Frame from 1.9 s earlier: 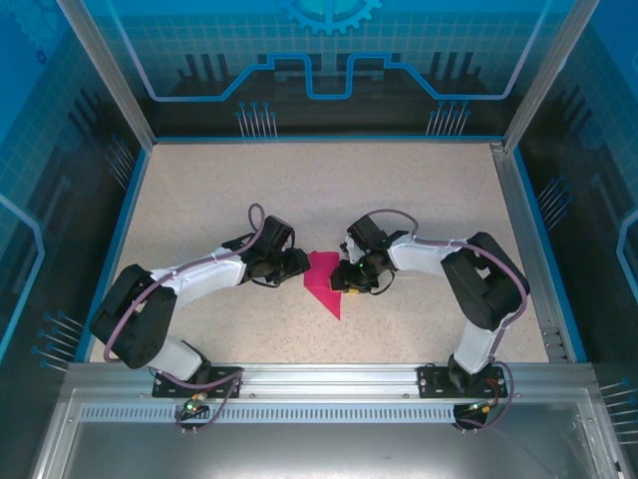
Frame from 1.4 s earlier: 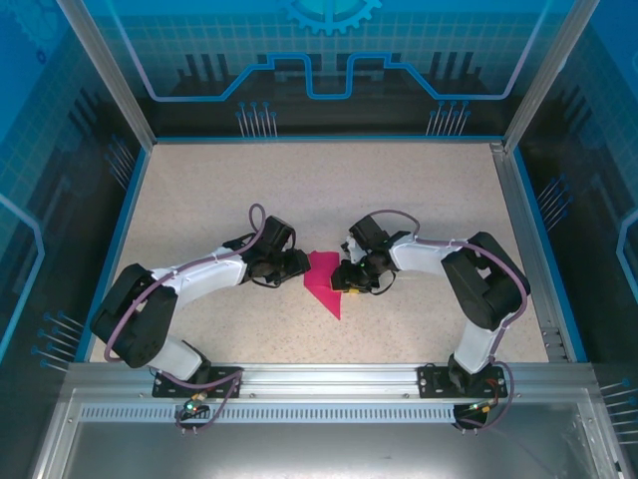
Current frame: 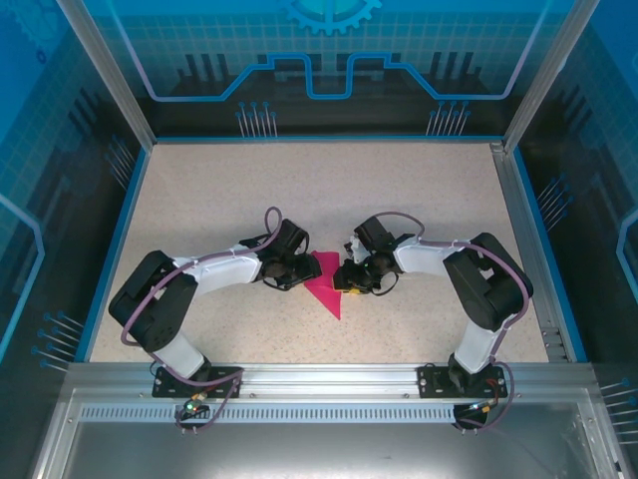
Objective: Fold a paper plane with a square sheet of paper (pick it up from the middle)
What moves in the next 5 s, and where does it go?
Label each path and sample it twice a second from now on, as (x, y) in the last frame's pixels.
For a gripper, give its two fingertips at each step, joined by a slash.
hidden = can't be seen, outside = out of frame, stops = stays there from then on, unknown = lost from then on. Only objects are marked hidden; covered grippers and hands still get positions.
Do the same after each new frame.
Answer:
robot's left gripper: (303, 280)/(316, 274) (302, 283)/(316, 277) (313, 280)/(324, 274) (315, 279)/(327, 273) (323, 269)/(335, 261) (323, 270)/(335, 262) (327, 267)/(337, 260) (326, 265)/(336, 258) (326, 268)/(335, 261) (323, 272)/(334, 265) (321, 269)/(326, 266)

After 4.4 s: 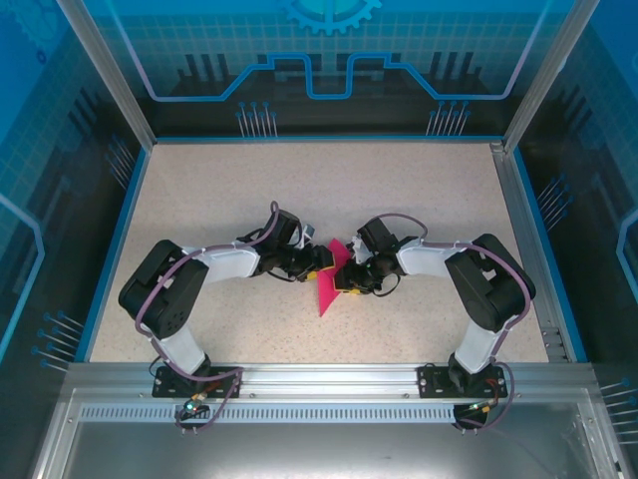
robot's left gripper: (323, 272)/(334, 266) (323, 271)/(328, 268) (315, 271)/(319, 269) (311, 270)/(315, 268) (309, 270)/(313, 267) (308, 272)/(312, 269) (307, 271)/(312, 267) (306, 271)/(312, 265) (310, 270)/(323, 260) (314, 264)/(318, 261) (317, 262)/(318, 261)
robot's right gripper: (336, 288)/(344, 290) (336, 288)/(344, 290) (339, 282)/(350, 284) (340, 281)/(355, 282) (338, 277)/(353, 276) (321, 295)/(333, 287) (311, 299)/(322, 289) (317, 293)/(321, 290) (324, 293)/(324, 293) (332, 292)/(334, 290) (331, 292)/(345, 283)

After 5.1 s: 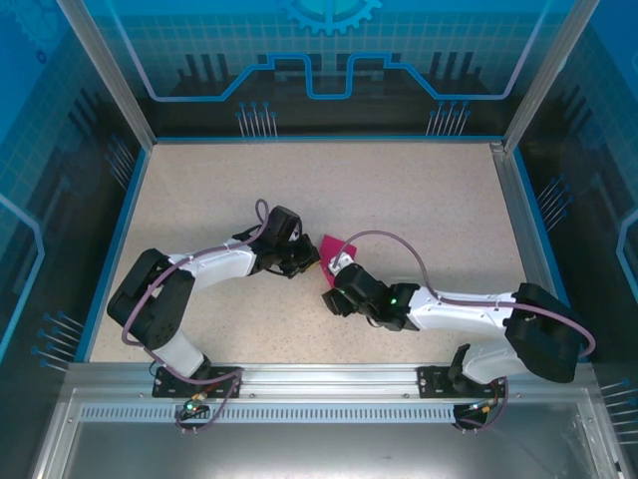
robot's left gripper: (318, 261)/(318, 260) (320, 263)/(321, 262) (315, 267)/(323, 260) (313, 263)/(327, 251) (323, 263)/(325, 261) (324, 259)/(324, 258) (324, 258)/(324, 258) (324, 258)/(324, 258) (323, 259)/(323, 259) (319, 261)/(324, 257) (302, 255)/(317, 241)
robot's right gripper: (329, 292)/(345, 282) (325, 285)/(339, 274) (335, 278)/(335, 277) (338, 280)/(338, 280) (335, 284)/(337, 282) (333, 291)/(343, 282) (342, 286)/(360, 273) (325, 287)/(339, 274) (328, 284)/(337, 276) (332, 281)/(332, 280) (340, 285)/(340, 285)

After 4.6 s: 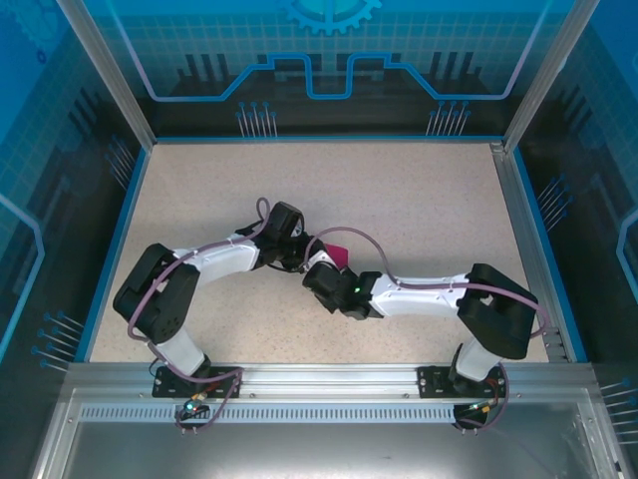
robot's left gripper: (316, 262)/(324, 255) (301, 255)/(316, 242) (314, 261)/(328, 249) (323, 257)/(324, 257) (324, 258)/(324, 258) (324, 259)/(324, 258) (309, 253)/(323, 242) (317, 254)/(326, 247) (326, 252)/(335, 245) (322, 260)/(333, 251) (327, 259)/(339, 250)
robot's right gripper: (333, 282)/(333, 282) (339, 285)/(339, 285) (336, 283)/(336, 283) (332, 289)/(338, 285) (335, 296)/(341, 291) (343, 293)/(343, 293) (343, 287)/(343, 287) (334, 285)/(334, 285) stops

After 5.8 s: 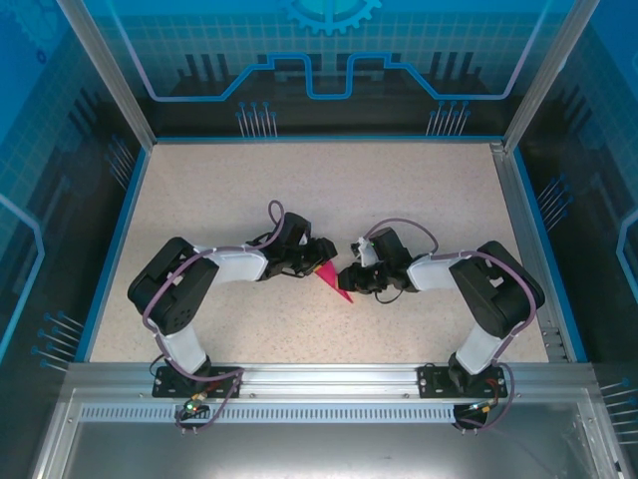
robot's right gripper: (337, 285)/(341, 286) (336, 286)/(341, 287) (338, 286)/(340, 287) (338, 285)/(338, 285) (336, 284)/(338, 285) (343, 279)/(345, 279) (337, 289)/(337, 289) (343, 295)/(344, 295) (351, 305)/(353, 305) (335, 284)/(337, 284) (338, 290)/(339, 290)

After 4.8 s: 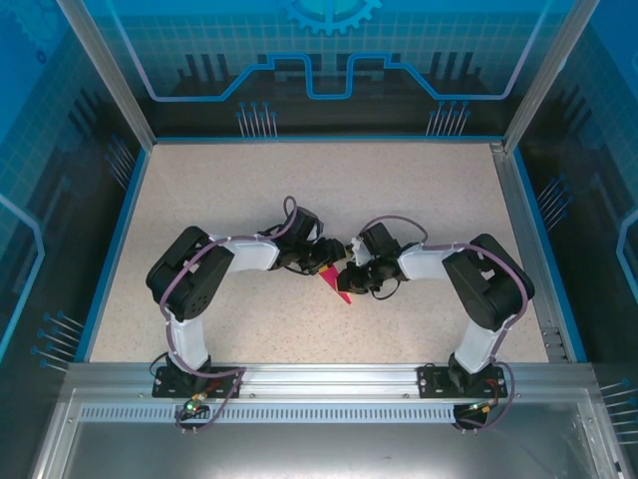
pink folded paper: (325, 268) (325, 268) (324, 268) (323, 268) (323, 268) (324, 268) (324, 268) (324, 268) (325, 266) (328, 254) (331, 242)
robot's left gripper: (330, 265)/(343, 258) (332, 263)/(345, 256) (328, 265)/(340, 259) (319, 254)/(330, 248) (301, 240)/(312, 232) (298, 236)/(317, 227) (300, 266)/(320, 259) (301, 271)/(311, 267) (300, 273)/(310, 270) (299, 274)/(307, 272) (276, 259)/(289, 254)
robot's right gripper: (337, 290)/(339, 290) (338, 290)/(339, 290) (338, 290)/(338, 290) (339, 290)/(339, 290) (338, 290)/(338, 290) (341, 259)/(349, 260) (331, 274)/(341, 275) (332, 276)/(344, 276) (327, 279)/(337, 279) (324, 288)/(329, 286) (336, 259)/(336, 259)

